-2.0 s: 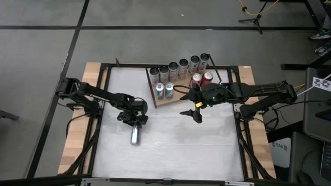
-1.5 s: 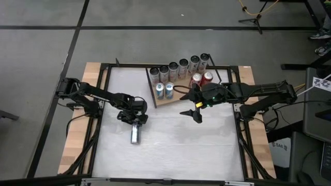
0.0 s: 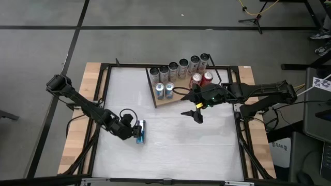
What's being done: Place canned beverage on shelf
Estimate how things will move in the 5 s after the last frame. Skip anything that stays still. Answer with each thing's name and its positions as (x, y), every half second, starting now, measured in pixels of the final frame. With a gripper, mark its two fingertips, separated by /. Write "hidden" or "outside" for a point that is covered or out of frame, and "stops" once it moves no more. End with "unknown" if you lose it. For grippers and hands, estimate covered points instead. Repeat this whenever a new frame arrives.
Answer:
blue and silver slim can: (141, 132) (140, 132) (140, 132) (140, 132) (130, 143) (121, 153) (112, 152) (112, 150) (113, 148) (114, 146) (118, 145)
robot's left gripper: (134, 135)/(143, 136) (135, 139)/(144, 139) (137, 140)/(145, 140) (137, 142)/(143, 142) (135, 158)/(141, 157) (115, 161)/(123, 162) (107, 156)/(115, 158) (103, 154)/(111, 157) (103, 154)/(112, 157) (105, 154)/(114, 156) (114, 150)/(124, 151)

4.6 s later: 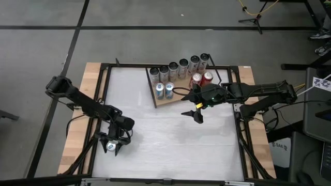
blue and silver slim can: (114, 145) (119, 145) (122, 146) stops
robot's left gripper: (106, 153)/(116, 156) (115, 150)/(124, 150) (113, 150)/(121, 150) (118, 143)/(125, 141) (131, 121)/(132, 123) (126, 120)/(125, 128) (119, 132)/(118, 143) (117, 136)/(116, 147) (116, 140)/(116, 151) (115, 139)/(117, 149) (118, 139)/(120, 149)

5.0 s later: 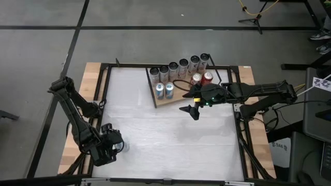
blue and silver slim can: (122, 146) (122, 146) (122, 145) (129, 142) (150, 134) (148, 124) (145, 115) (147, 117) stops
robot's left gripper: (118, 139)/(120, 149) (119, 140)/(120, 150) (120, 139)/(122, 149) (125, 138)/(126, 146) (153, 129)/(150, 136) (153, 118)/(147, 124) (150, 117)/(143, 123) (151, 113)/(145, 120) stops

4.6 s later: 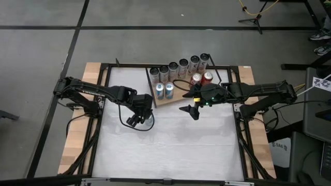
robot's left gripper: (150, 112)/(145, 120) (148, 112)/(144, 120) (145, 110)/(142, 120) (142, 110)/(146, 120) (140, 114)/(150, 119) (144, 117)/(155, 119) (145, 117)/(156, 119) (145, 118)/(156, 119) (147, 118)/(155, 119) (149, 118)/(155, 122) (151, 119)/(152, 126)

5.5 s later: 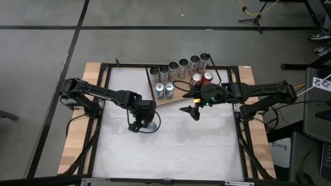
blue and silver slim can: (150, 124) (150, 127) (149, 126) (142, 125) (141, 124) (139, 122) (138, 121) (137, 121) (142, 125) (141, 124) (139, 123)
robot's left gripper: (147, 119)/(143, 127) (146, 118)/(140, 124) (145, 118)/(139, 124) (138, 117)/(132, 123) (136, 116)/(132, 123) (137, 115)/(133, 122) (135, 112)/(131, 120) (136, 115)/(129, 121) (142, 118)/(135, 124) (142, 118)/(135, 124) (138, 117)/(131, 123)

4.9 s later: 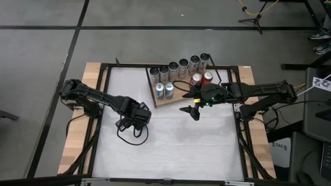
robot's left gripper: (139, 117)/(132, 123) (136, 117)/(129, 122) (137, 115)/(130, 120) (138, 114)/(129, 121) (137, 113)/(128, 120) (130, 111)/(123, 121) (119, 115)/(121, 127) (118, 124)/(125, 132) (127, 113)/(136, 120) stops
robot's right gripper: (179, 109)/(182, 97) (179, 109)/(182, 97) (179, 109)/(182, 97) (179, 109)/(182, 97) (179, 109)/(182, 97) (169, 111)/(171, 99) (160, 116)/(161, 103) stops

